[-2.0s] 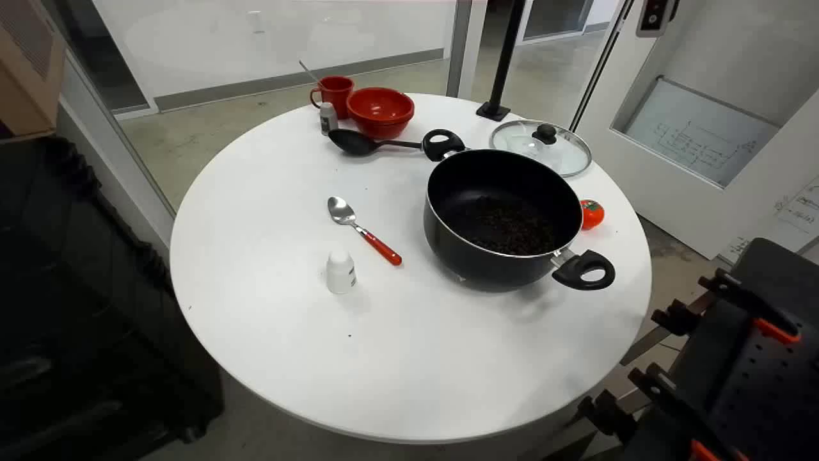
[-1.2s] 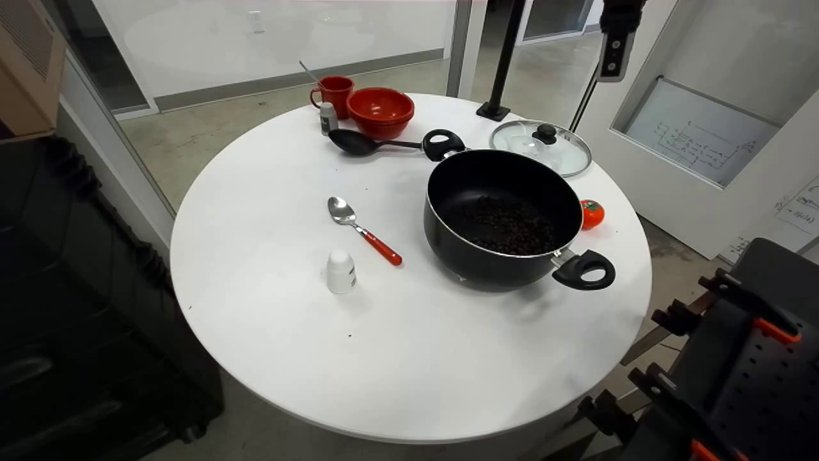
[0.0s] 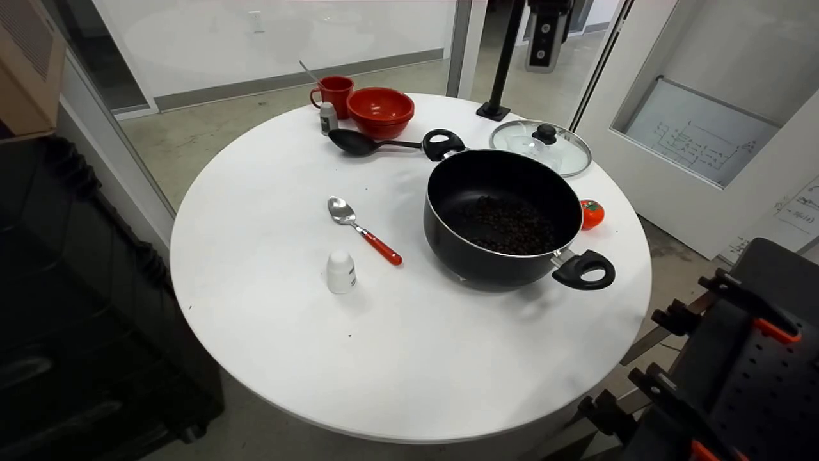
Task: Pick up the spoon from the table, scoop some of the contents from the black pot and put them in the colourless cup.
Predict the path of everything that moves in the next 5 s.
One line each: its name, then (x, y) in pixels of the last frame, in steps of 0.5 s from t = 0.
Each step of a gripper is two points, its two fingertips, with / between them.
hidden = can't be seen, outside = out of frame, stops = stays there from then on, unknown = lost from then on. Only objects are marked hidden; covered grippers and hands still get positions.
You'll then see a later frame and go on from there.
gripper: (553, 42)/(539, 71) (530, 92)/(504, 123) (484, 116)/(449, 155) (432, 107)/(395, 153) (420, 121)/(390, 164) (419, 149)/(404, 193) (423, 190)/(421, 236) (431, 196)/(440, 242) (414, 206)/(428, 254) (422, 202)/(453, 241) (424, 203)/(463, 235)

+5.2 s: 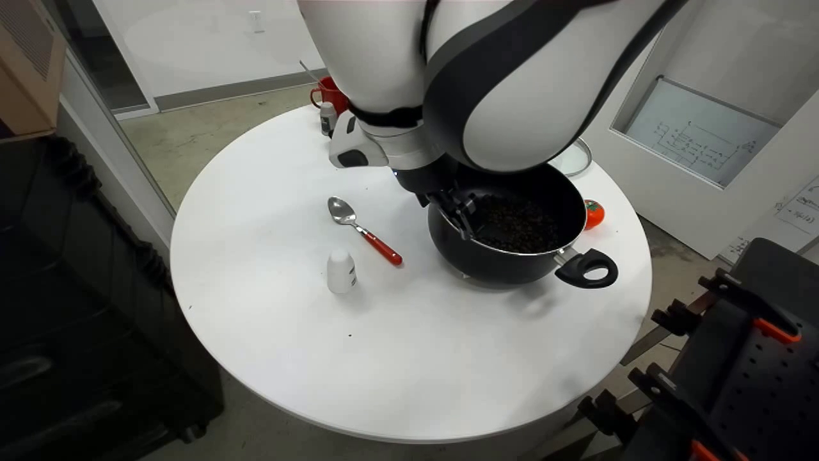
black pot with two handles: (511, 215) (519, 214) (527, 212) stops
gripper: (427, 203)/(467, 234) (433, 200)/(472, 231) (446, 194)/(483, 225) (452, 198)/(475, 235) (437, 198)/(433, 241) (423, 188)/(399, 227) (423, 206)/(393, 245) (423, 216)/(391, 254) (428, 228)/(397, 267) (432, 239)/(401, 276) (419, 230)/(384, 261)

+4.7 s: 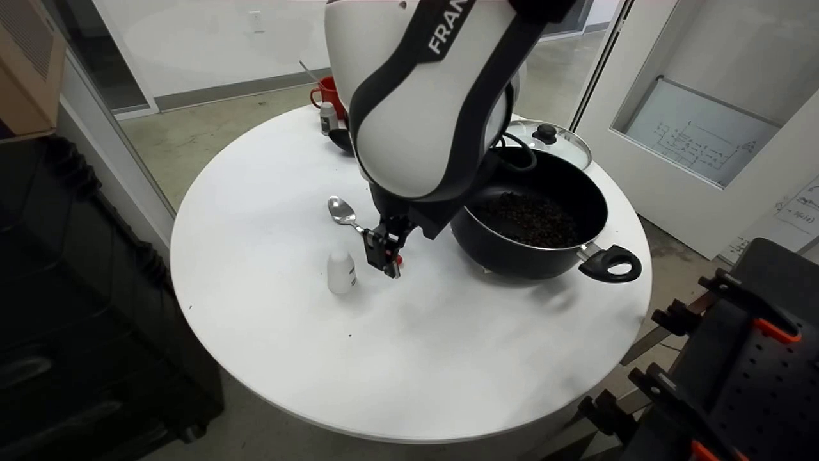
gripper: (428, 238)/(396, 274) (411, 219)/(375, 246) (406, 225)/(370, 251) (406, 234)/(370, 261) (414, 244)/(380, 273) (411, 253)/(392, 269) (409, 260)/(402, 266) (414, 255)/(398, 268) (420, 243)/(386, 270) (415, 238)/(381, 266) (409, 246)/(388, 264)

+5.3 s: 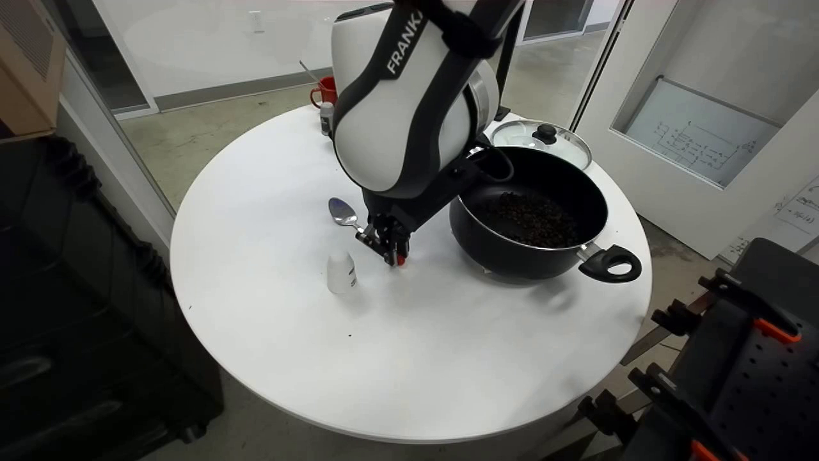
metal spoon with red handle: (365, 230) (360, 232) (360, 201) (352, 167) (340, 135) (332, 114) (338, 114) (379, 137) (422, 150) (462, 158) (504, 175)
gripper: (403, 254)/(393, 264) (401, 258)/(394, 265) (399, 228)/(391, 234) (395, 190)/(387, 195) (386, 146)/(377, 151) (385, 138)/(376, 145) (390, 139)/(381, 145) (421, 165)/(412, 171) (471, 186)/(463, 192) (503, 185)/(495, 191) (556, 205)/(550, 211)

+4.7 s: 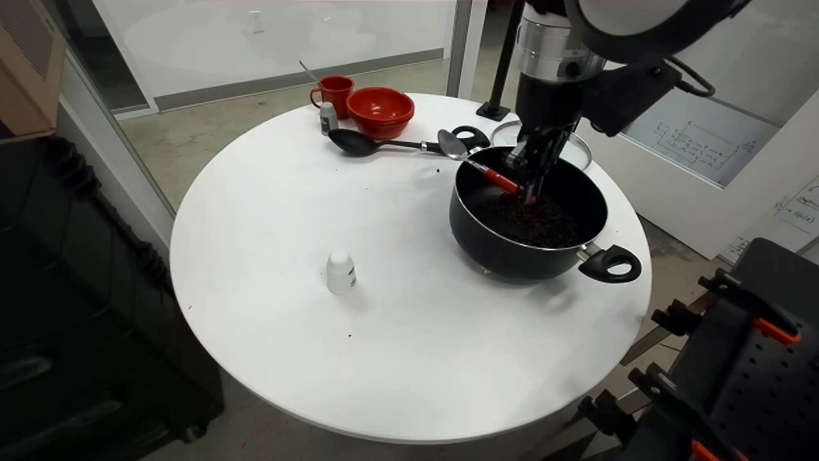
metal spoon with red handle: (484, 166) (521, 181) (548, 183) (574, 196) (576, 197) (576, 197) (576, 197) (575, 196) (556, 176) (562, 191) (576, 219)
gripper: (528, 194)/(521, 200) (571, 205)/(565, 211) (604, 206)/(598, 213) (637, 222)/(632, 229) (637, 221)/(632, 228) (637, 221)/(632, 228) (637, 221)/(632, 228) (636, 220)/(630, 227) (612, 189)/(607, 196) (616, 197)/(611, 203) (635, 235)/(629, 241)

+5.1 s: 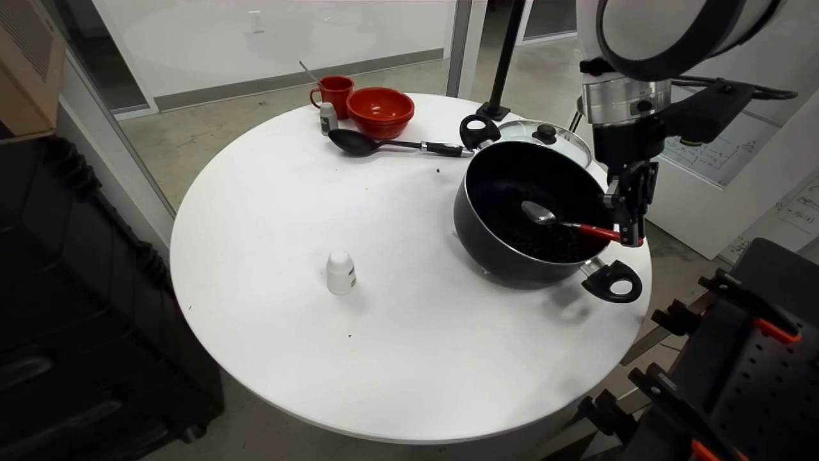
metal spoon with red handle: (580, 227) (571, 220) (557, 200) (572, 198) (591, 213) (591, 230) (593, 222) (604, 208) (610, 200) (614, 197) (612, 205)
gripper: (635, 237)/(630, 243) (627, 232)/(621, 238) (616, 210)/(611, 215) (641, 186)/(638, 190) (661, 197)/(658, 201) (661, 213)/(657, 216) (649, 198)/(643, 196) (676, 186)/(670, 182) (680, 175)/(672, 170) stops

